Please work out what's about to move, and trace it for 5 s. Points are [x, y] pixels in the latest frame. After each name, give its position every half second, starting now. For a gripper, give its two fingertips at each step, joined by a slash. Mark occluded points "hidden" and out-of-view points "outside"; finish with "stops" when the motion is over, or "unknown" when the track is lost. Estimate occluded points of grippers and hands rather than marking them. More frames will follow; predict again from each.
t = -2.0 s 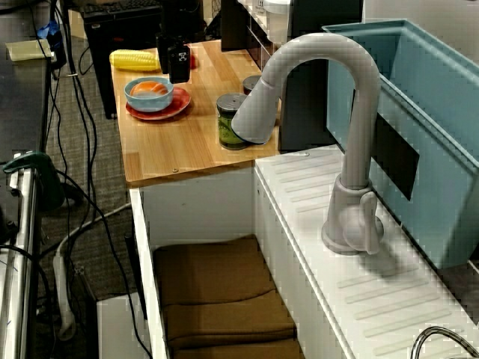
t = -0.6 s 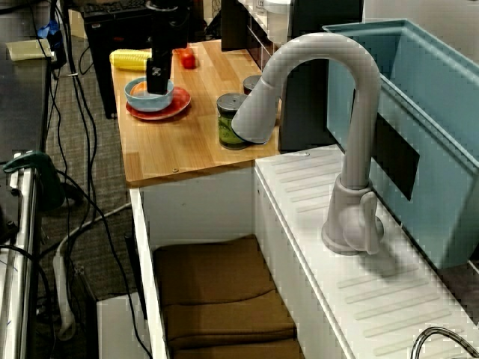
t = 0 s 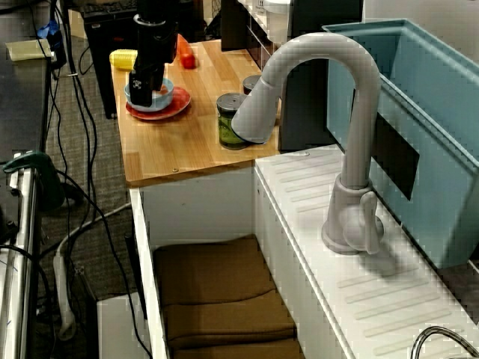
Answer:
light blue bowl: [149, 94] [149, 94] [149, 94] [151, 95] [155, 96] [159, 96] [160, 93] [162, 88] [163, 83] [160, 75] [154, 67]
red plate: [159, 103] [159, 103] [159, 103] [160, 102] [161, 101] [163, 100] [164, 97] [165, 94] [166, 92] [164, 87] [159, 81]
toy salmon sushi: [148, 91] [148, 91] [148, 91] [150, 91] [154, 92] [158, 93] [160, 89] [161, 84] [163, 79] [160, 72] [154, 64]
black robot gripper: [141, 105]/[152, 90] [139, 109]/[150, 94] [140, 109]/[149, 95] [146, 110]/[152, 97] [154, 113]/[157, 101] [163, 115]/[162, 105] [165, 110]/[164, 102] [166, 104]/[164, 97] [167, 98]/[165, 93] [164, 90]/[162, 85] [158, 79]/[156, 76]

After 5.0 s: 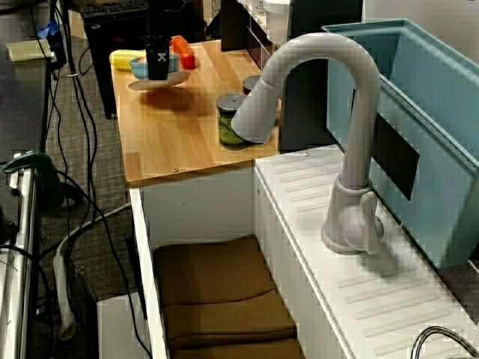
light blue bowl: [154, 67] [149, 59] [148, 58] [150, 61] [149, 71] [146, 78] [149, 71] [153, 61] [160, 64] [166, 71] [169, 76]
red plate: [159, 81] [154, 73] [153, 73] [155, 75] [154, 86] [152, 93] [155, 86] [159, 75] [164, 75] [170, 77] [171, 81]
toy salmon sushi: [154, 64] [149, 56] [148, 55] [150, 58] [149, 68] [147, 74] [149, 68] [153, 58] hidden hidden [168, 76]
black robot gripper: [158, 79]/[156, 76] [152, 72]/[151, 68] [151, 72]/[150, 68] [152, 74]/[152, 70] [149, 85]/[148, 81] [143, 95]/[143, 90] [148, 87]/[147, 83] [154, 76]/[154, 72] [162, 77]/[161, 73] [169, 81]/[168, 77] [172, 85]/[168, 77]

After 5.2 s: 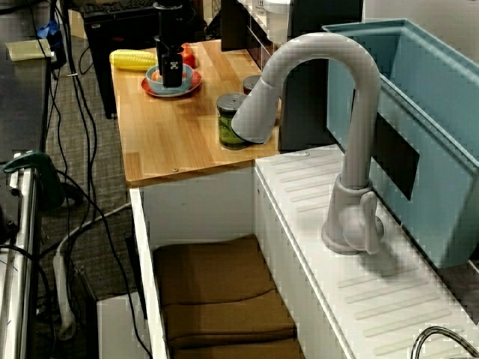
light blue bowl: [169, 79] [167, 78] [165, 80] [164, 82] [163, 82] [162, 82] [162, 82] [162, 82] [162, 82] [161, 80] [160, 74]
toy salmon sushi: [168, 76] [167, 76] [164, 78] [163, 79] [163, 79] [161, 78] [161, 78] [161, 78] [161, 79] [161, 76] [160, 71]
black robot gripper: [172, 86]/[167, 76] [169, 96]/[164, 84] [167, 100]/[164, 89] [167, 95]/[165, 89] [167, 92]/[164, 86] [168, 95]/[163, 84] [168, 96]/[162, 84] [168, 97]/[163, 86] [167, 98]/[164, 89] [165, 92]/[164, 87] [164, 82]/[162, 79]

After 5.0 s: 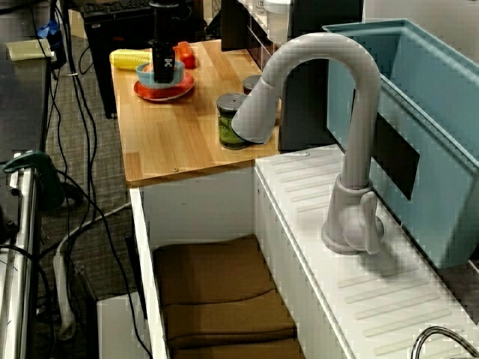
light blue bowl: [160, 74] [158, 71] [151, 83] [147, 108] [145, 118] stops
toy salmon sushi: [160, 71] [158, 68] [151, 79] [147, 105] [145, 114] stops
black robot gripper: [164, 82]/[162, 79] [160, 78]/[159, 74] [150, 92]/[150, 87] [143, 120]/[144, 115] [142, 133]/[142, 127] [145, 124]/[145, 118] [145, 112]/[145, 107] [139, 97]/[140, 93] [137, 96]/[137, 92] stops

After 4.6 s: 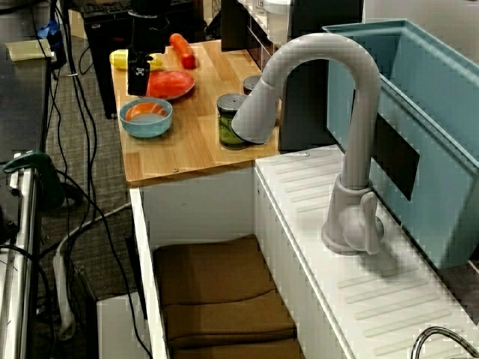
light blue bowl: [146, 117] [146, 117] [146, 117] [147, 120] [153, 130] [159, 142] [165, 152] [182, 175] [209, 210] [231, 237] [233, 237]
toy salmon sushi: [146, 114] [146, 114] [146, 114] [147, 116] [153, 127] [161, 138] [166, 147] [183, 188] [209, 251] [231, 300] [236, 290]
black robot gripper: [136, 95]/[137, 91] [135, 97]/[135, 93] [133, 99]/[134, 96] [132, 111]/[132, 107] [140, 120]/[139, 116] [155, 129]/[153, 125] [169, 135]/[165, 131] [172, 140]/[168, 137] [174, 146]/[170, 143] [174, 149]/[171, 146] [166, 140]/[164, 137]

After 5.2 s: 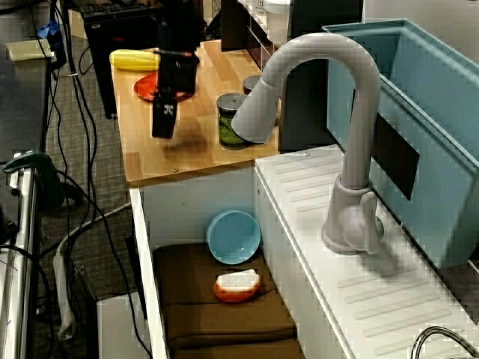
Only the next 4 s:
black robot gripper: [162, 137]/[161, 133] [147, 112]/[147, 108] [139, 105]/[138, 101] [138, 101]/[137, 98] [139, 99]/[137, 95] [141, 99]/[139, 95] [147, 101]/[144, 95] [147, 104]/[145, 98] [148, 107]/[146, 101]

